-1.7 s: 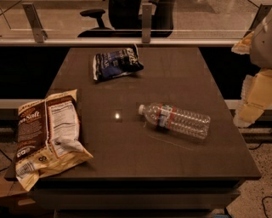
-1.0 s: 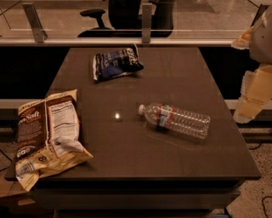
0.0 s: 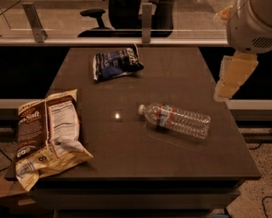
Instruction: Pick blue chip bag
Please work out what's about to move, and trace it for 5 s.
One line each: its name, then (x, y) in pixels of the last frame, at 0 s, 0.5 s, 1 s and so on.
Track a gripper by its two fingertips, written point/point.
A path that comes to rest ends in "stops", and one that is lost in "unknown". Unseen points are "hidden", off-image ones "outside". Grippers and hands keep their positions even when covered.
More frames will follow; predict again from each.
robot gripper with tan fingers: (220, 99)/(215, 18) (204, 88)/(197, 10) (193, 84)/(183, 11) (186, 83)/(173, 15) (178, 82)/(163, 19) (170, 85)/(155, 28) (161, 89)/(146, 34) (152, 90)/(138, 38) (147, 86)/(130, 36) (142, 84)/(124, 35) (141, 84)/(122, 35)

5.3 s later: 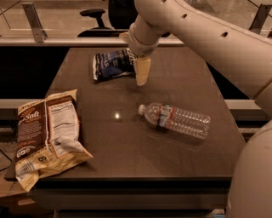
robot gripper with tan fingers: (140, 84)/(120, 36) (136, 77)/(122, 45) (129, 64)/(124, 54) (127, 61)/(124, 57) (128, 62)/(125, 57) (139, 54)/(136, 50) (147, 47)/(144, 43) (144, 54)/(142, 50) (135, 65)/(133, 61) (135, 66)/(132, 61) (136, 72)/(129, 55)

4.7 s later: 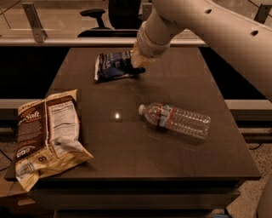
blue chip bag: (119, 65) (119, 65) (119, 65) (119, 65) (119, 65) (119, 65) (119, 66) (119, 64) (123, 62) (128, 58) (130, 50)
robot gripper with tan fingers: (134, 66)/(132, 61) (137, 75)/(128, 52) (140, 83)/(125, 43) (139, 83)/(122, 41) (138, 83)/(120, 38) (136, 83)/(118, 40) (134, 82)/(119, 51) (128, 71)/(122, 53) (133, 67)/(127, 50) (138, 63)/(132, 44) (142, 56)/(135, 36)

